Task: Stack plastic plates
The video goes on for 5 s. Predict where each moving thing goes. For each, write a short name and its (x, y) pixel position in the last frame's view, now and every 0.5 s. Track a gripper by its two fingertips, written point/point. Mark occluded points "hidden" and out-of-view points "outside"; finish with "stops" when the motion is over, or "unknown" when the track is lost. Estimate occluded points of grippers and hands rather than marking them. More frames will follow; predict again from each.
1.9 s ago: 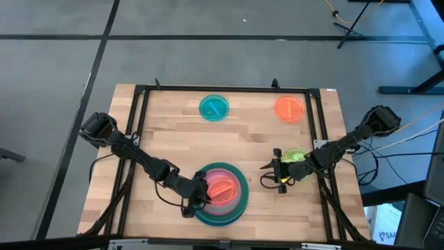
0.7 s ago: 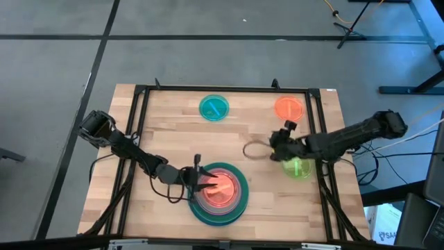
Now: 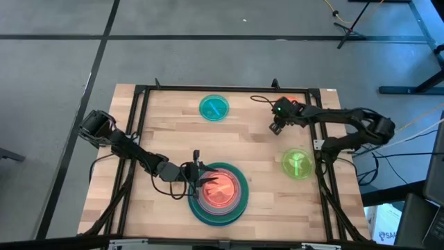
small translucent orange plate: (289, 108) (289, 108) (272, 115) (254, 135) (236, 163) (225, 180) (220, 186) stops
robot's left gripper: (218, 172)/(218, 178) (218, 172)/(218, 178) (218, 173)/(218, 179) (218, 172)/(218, 178) (218, 171)/(218, 177) (219, 171)/(219, 177) (219, 171)/(219, 177) (219, 171)/(219, 177) (221, 161)/(221, 167) (215, 133)/(216, 138) (212, 121)/(213, 126)
robot's right gripper: (276, 120)/(280, 116) (277, 118)/(278, 117) (268, 128)/(268, 127) (255, 148)/(255, 147) (247, 179)/(247, 179) (243, 194)/(242, 194) (234, 200)/(234, 200) (235, 199)/(232, 193) (253, 184)/(250, 176) (260, 172)/(259, 165) (259, 169)/(258, 162)

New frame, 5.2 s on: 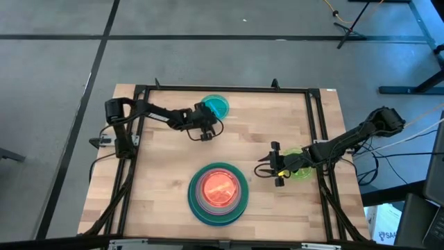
small translucent teal plate: (214, 108) (214, 105) (218, 113) (221, 122) (225, 151) (223, 174) (217, 187) stops
robot's left gripper: (212, 119)/(213, 124) (209, 117)/(210, 120) (212, 121)/(212, 121) (220, 133)/(220, 134) (221, 163)/(221, 163) (216, 186)/(216, 187) (210, 199)/(209, 199) (213, 195)/(212, 198) (211, 198)/(209, 202) (215, 194)/(214, 199) (216, 194)/(214, 199)
robot's right gripper: (259, 169)/(258, 162) (259, 169)/(258, 162) (259, 169)/(258, 162) (259, 169)/(259, 162) (259, 169)/(259, 162) (259, 169)/(259, 162) (260, 169)/(259, 162) (260, 169)/(259, 162) (260, 169)/(259, 162) (278, 178)/(278, 171) (289, 181)/(291, 174)

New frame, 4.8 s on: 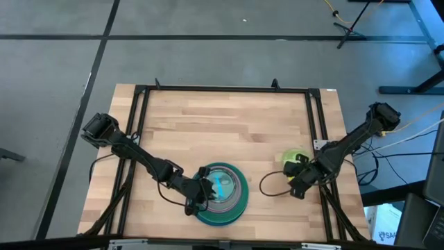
small translucent lime green plate: (297, 164) (297, 163) (298, 160) (287, 159) (273, 162) (251, 174) (231, 183) (221, 185) stops
robot's left gripper: (216, 194)/(214, 199) (216, 194)/(214, 199) (216, 194)/(214, 199) (216, 194)/(214, 199) (216, 194)/(214, 199) (214, 187)/(213, 192) (215, 166)/(216, 172) (215, 166)/(215, 172) (215, 166)/(215, 172) (214, 167)/(214, 172) (211, 162)/(211, 167)
robot's right gripper: (288, 183)/(289, 176) (289, 177)/(291, 170) (289, 173)/(291, 167) (289, 171)/(289, 170) (277, 175)/(277, 175) (264, 188)/(263, 188) (247, 196)/(247, 196) (233, 194)/(233, 194) (235, 194)/(233, 192) (238, 193)/(236, 189) (258, 177)/(257, 174)

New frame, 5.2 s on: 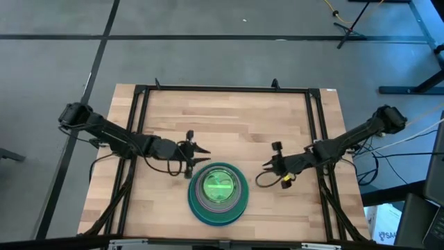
robot's left gripper: (211, 155)/(211, 160) (202, 150)/(202, 154) (186, 142)/(186, 146) (180, 135)/(180, 140) (176, 132)/(176, 136) (175, 132)/(175, 136) (175, 138)/(175, 138) stops
robot's right gripper: (263, 169)/(263, 166) (275, 156)/(275, 154) (283, 151)/(283, 149) (283, 155)/(282, 152) (282, 155)/(282, 155) (282, 154)/(282, 153) (282, 151)/(282, 151) (282, 154)/(282, 154) (279, 145)/(279, 145) (277, 139)/(277, 139) (277, 139)/(277, 139)

